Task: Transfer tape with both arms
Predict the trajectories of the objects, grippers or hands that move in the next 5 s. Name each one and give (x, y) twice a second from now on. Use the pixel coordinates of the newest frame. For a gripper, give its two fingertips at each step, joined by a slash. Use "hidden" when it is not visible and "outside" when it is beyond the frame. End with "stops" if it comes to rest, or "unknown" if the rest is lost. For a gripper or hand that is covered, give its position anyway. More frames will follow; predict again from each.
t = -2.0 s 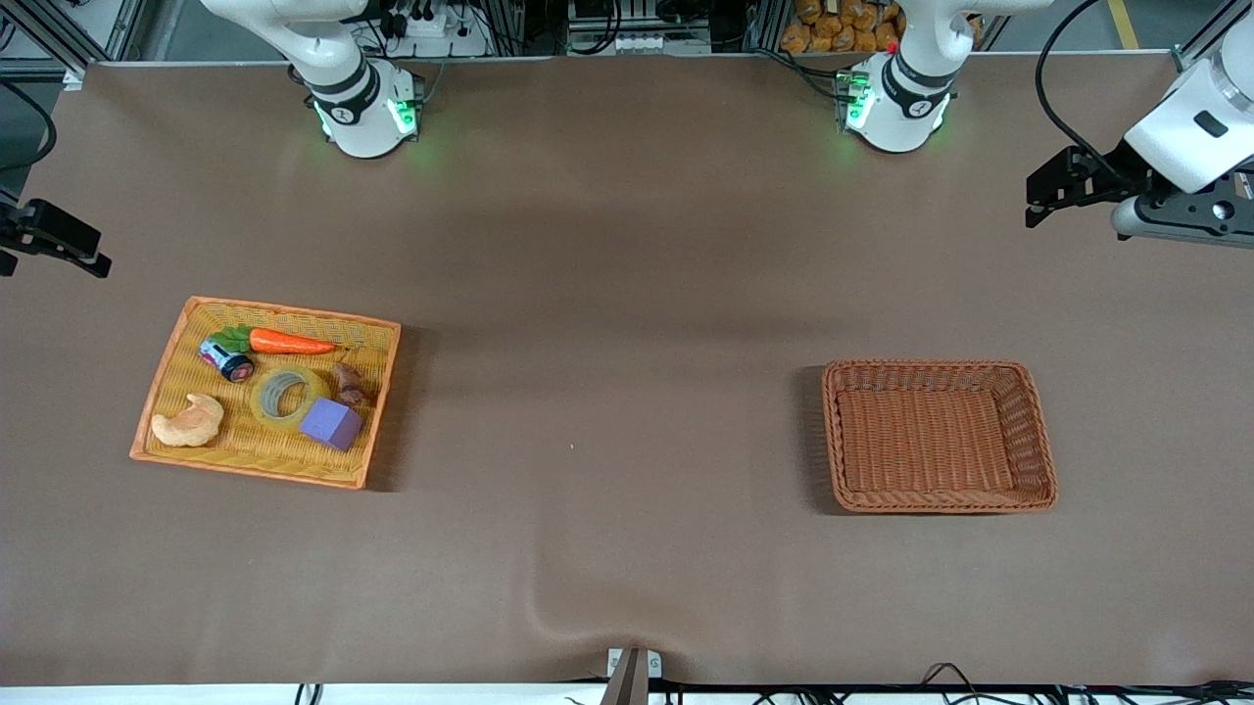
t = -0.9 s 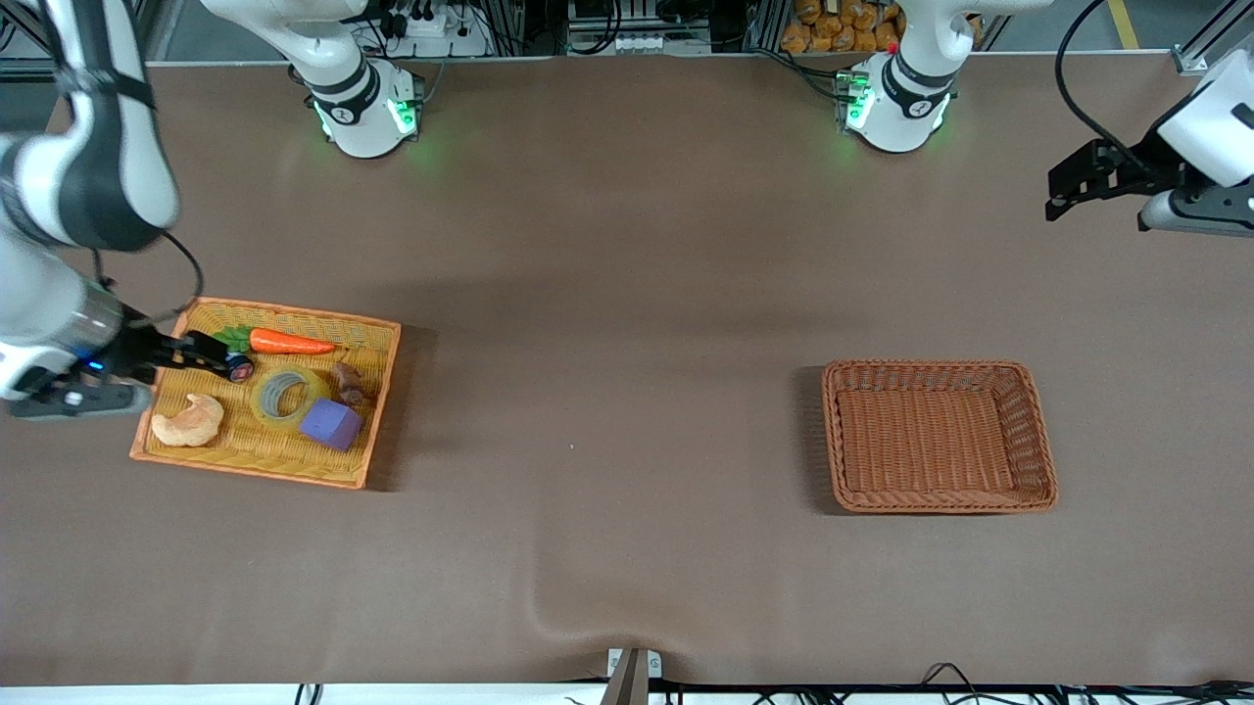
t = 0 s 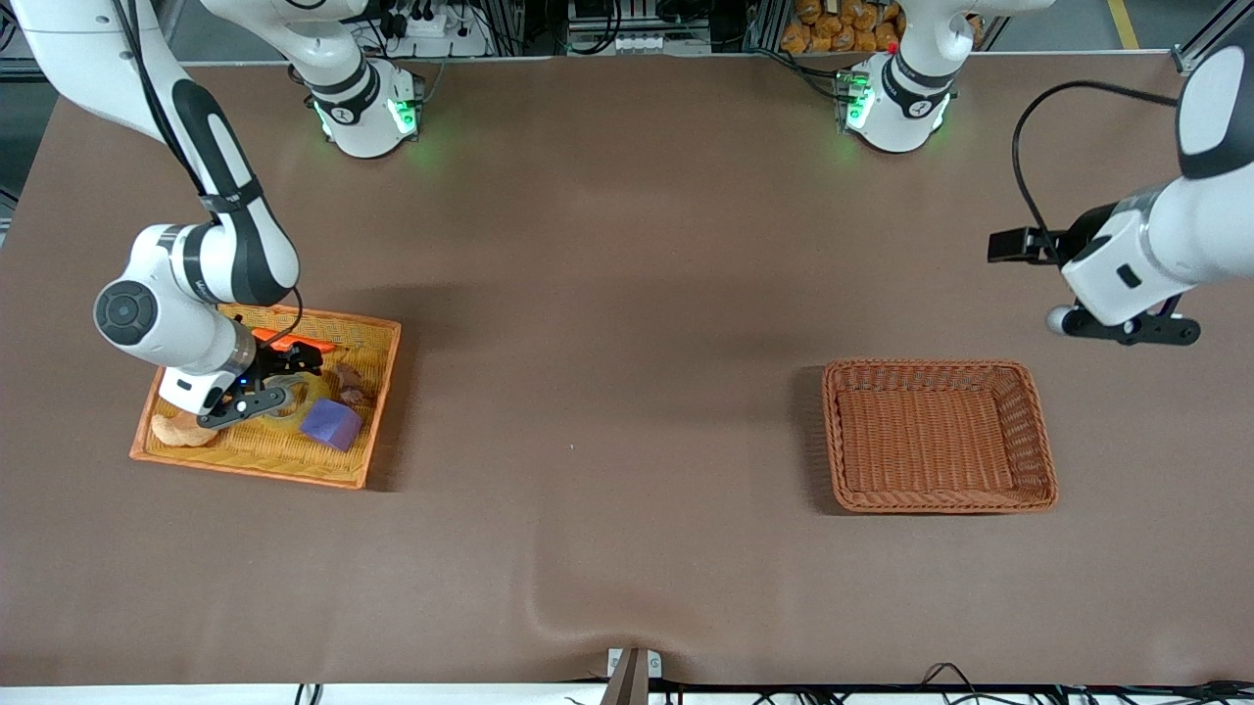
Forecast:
yellow tape roll: (288, 398) (291, 397) (282, 396) (282, 394) (448, 395) (526, 396) (580, 397) stops
robot's left gripper: (993, 258)/(1066, 264) (959, 329)/(1024, 326) (940, 343)/(1002, 336) (916, 343)/(973, 332) (896, 364)/(944, 343) (846, 379)/(887, 355) (819, 379)/(861, 357) (791, 382)/(839, 364) (736, 358)/(785, 341) (629, 367)/(678, 350) (616, 409)/(667, 397)
robot's right gripper: (263, 387)/(314, 370) (281, 389)/(322, 374) (294, 378)/(305, 373) (270, 372)/(284, 366) (452, 381)/(465, 378) (595, 385)/(608, 385) (609, 396)/(624, 397) (508, 424)/(559, 420) (250, 403)/(320, 401) (84, 319)/(157, 323) (39, 285)/(112, 301)

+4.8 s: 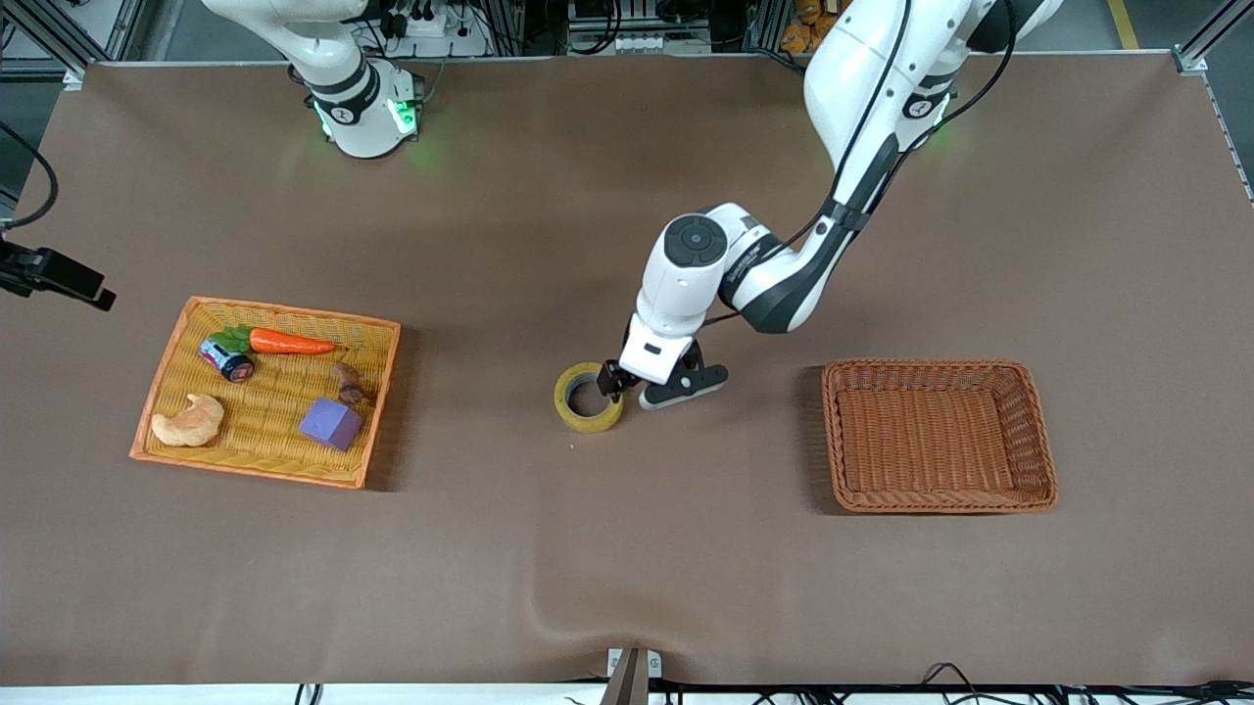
yellow tape roll: (588, 398) (588, 398) (592, 401) (596, 405) (596, 411) (590, 427) (690, 454) (857, 474) (958, 456) (950, 437) (937, 437)
robot's left gripper: (614, 398)/(663, 383) (610, 411)/(659, 400) (600, 405)/(650, 396) (606, 405)/(642, 399) (618, 409)/(630, 406) (604, 425)/(616, 420) (689, 447)/(701, 439) (872, 463)/(878, 450) (974, 431)/(975, 416) (938, 416)/(939, 403) (944, 416)/(946, 403)
robot's right gripper: (34, 290)/(108, 302) (62, 293)/(137, 301) (53, 290)/(130, 297) (43, 290)/(121, 296) stops

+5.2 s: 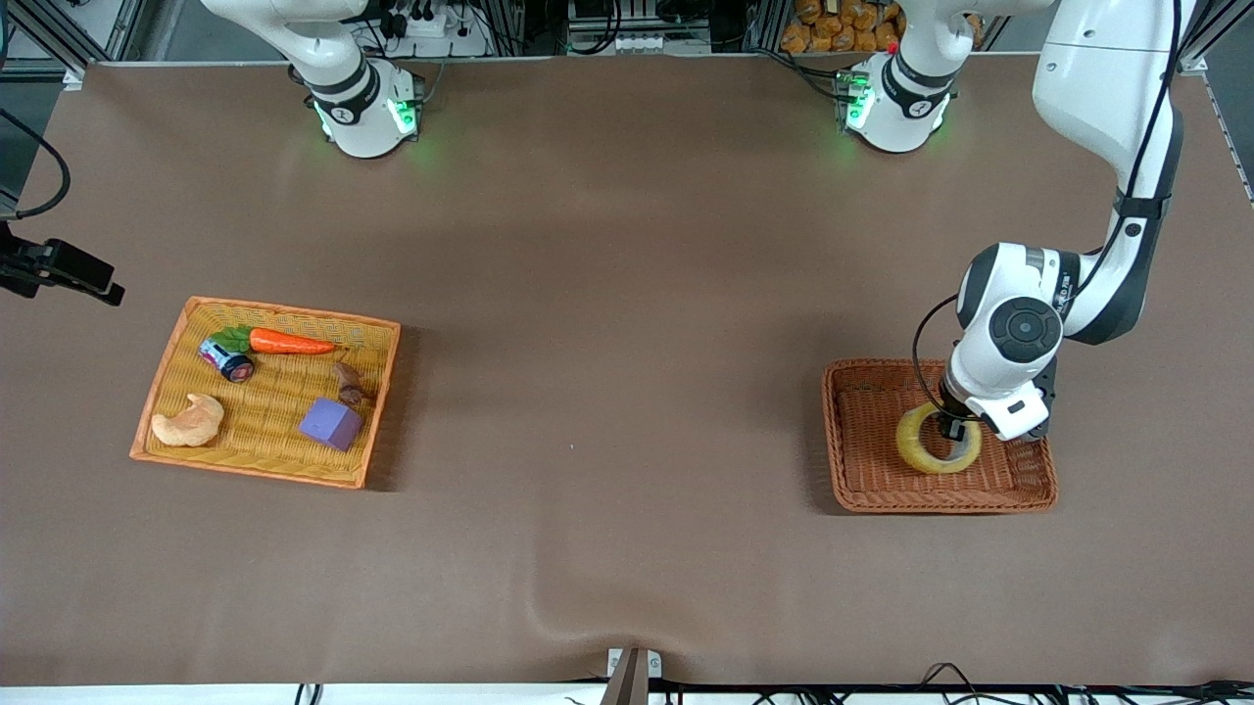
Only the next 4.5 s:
robot's left gripper: (944, 420)/(946, 405) (982, 442)/(995, 392) (1004, 415)/(1040, 370) (1003, 356)/(1065, 334) (979, 321)/(1049, 314) (974, 287)/(1048, 290) (1014, 272)/(1094, 273) (1020, 258)/(1101, 261) (1024, 256)/(1107, 259) (1028, 247)/(1109, 249)

